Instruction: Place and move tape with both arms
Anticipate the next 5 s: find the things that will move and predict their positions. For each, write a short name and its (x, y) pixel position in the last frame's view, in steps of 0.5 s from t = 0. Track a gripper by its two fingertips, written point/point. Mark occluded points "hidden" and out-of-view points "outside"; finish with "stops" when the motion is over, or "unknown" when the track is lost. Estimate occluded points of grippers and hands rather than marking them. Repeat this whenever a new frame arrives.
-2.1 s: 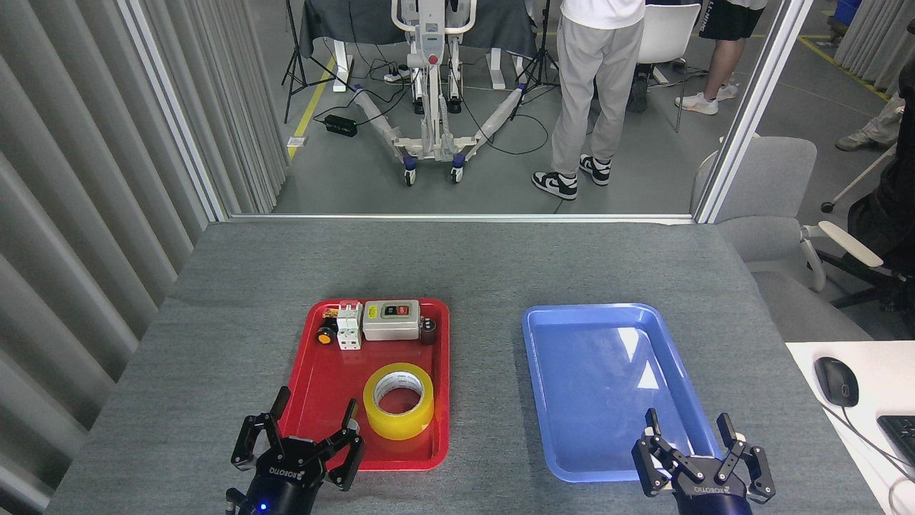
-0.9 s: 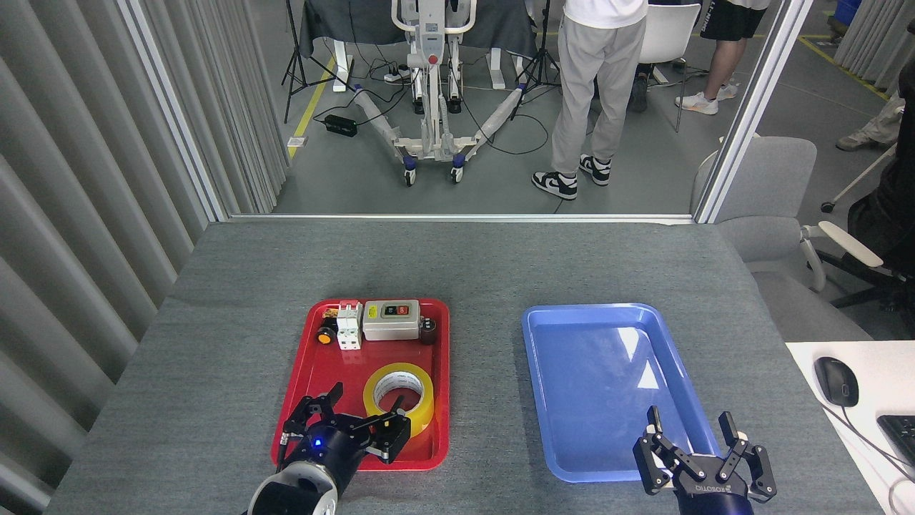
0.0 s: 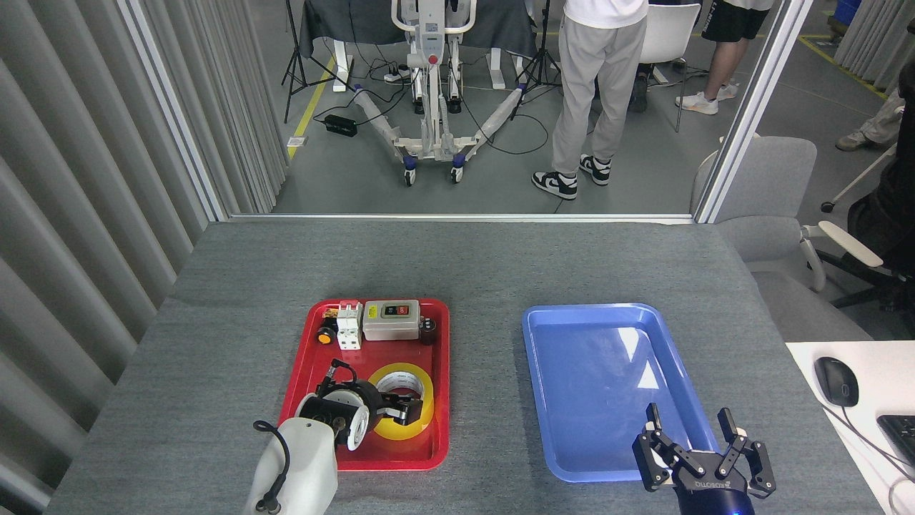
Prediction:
yellow tape roll: (399, 401) (399, 401) (398, 401) (396, 402) (400, 397) (412, 385) (421, 386) (435, 415) (446, 427) (480, 471) (482, 469)
robot's left gripper: (358, 386)/(408, 396) (348, 381)/(396, 389) (356, 381)/(387, 387) (363, 382)/(382, 387) (365, 379)/(380, 383) (394, 380)/(394, 380) (405, 383)/(405, 383) (424, 412)/(424, 412) (439, 422)/(439, 422) (476, 475)/(476, 475) (475, 469)/(475, 469)
robot's right gripper: (720, 409)/(653, 405) (712, 404)/(646, 403) (711, 397)/(645, 396) (716, 400)/(649, 398) (713, 403)/(647, 401) (713, 405)/(647, 403) (688, 391)/(629, 394) (663, 393)/(635, 413) (607, 438)/(590, 459) (594, 438)/(570, 479) (605, 459)/(581, 502)

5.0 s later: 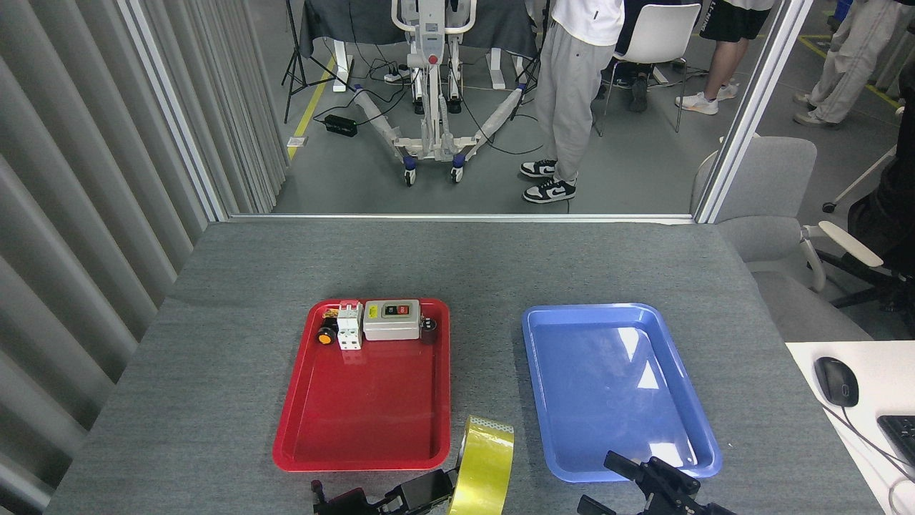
yellow tape roll: (482, 469) (478, 466) (475, 463) (472, 461) (469, 460) (466, 459) (464, 459) (461, 456) (460, 454) (502, 436) (582, 378)
robot's left gripper: (475, 469)/(475, 469) (474, 463)/(474, 463) (470, 460)/(470, 460) (467, 459)/(467, 459) (464, 456)/(464, 456) (461, 456)/(461, 456) (460, 458)/(460, 458) (445, 456)/(450, 449) (433, 454)/(441, 442) (392, 416)/(402, 398) (259, 334)/(307, 339)
robot's right gripper: (605, 459)/(581, 502) (545, 433)/(522, 478) (511, 416)/(491, 450) (481, 412)/(463, 442) (473, 415)/(462, 434) (473, 415)/(465, 429) (471, 416)/(464, 429) (471, 416)/(464, 428) (471, 416)/(464, 427) (486, 417)/(480, 427) (603, 355)/(595, 359)

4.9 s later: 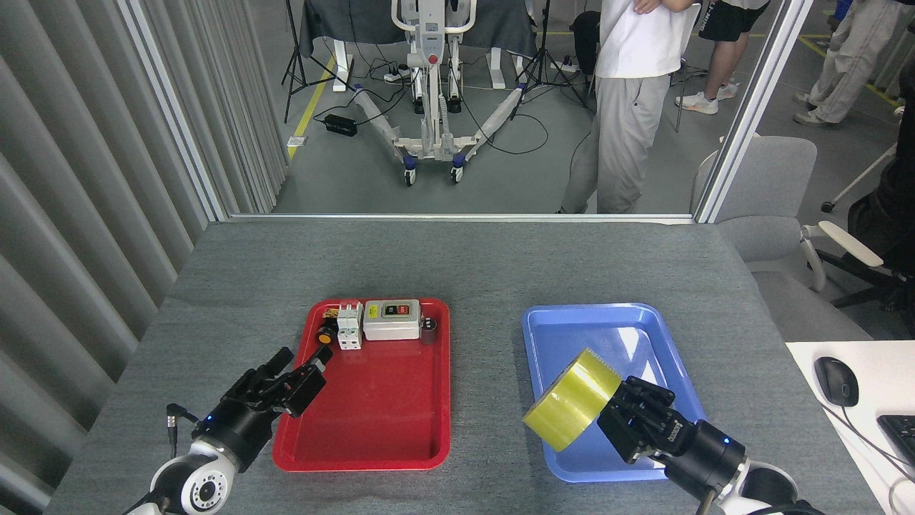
yellow tape roll: (573, 399) (606, 318) (608, 349) (619, 371) (621, 381) (614, 384) (606, 385) stops
robot's left gripper: (293, 350)/(328, 347) (254, 362)/(316, 364) (271, 371)/(332, 375) (269, 371)/(330, 374) (269, 370)/(330, 374) (274, 372)/(335, 374) (277, 363)/(337, 362) (278, 362)/(337, 361) (281, 364)/(340, 363) (289, 364)/(348, 363) (293, 359)/(352, 357)
robot's right gripper: (585, 372)/(579, 379) (635, 320)/(624, 318) (639, 352)/(627, 350) (653, 388)/(640, 385) (654, 395)/(639, 392) (653, 392)/(629, 387) (654, 378)/(610, 371) (700, 358)/(647, 354) (720, 362)/(660, 366) (754, 389)/(686, 388) (758, 402)/(689, 399)

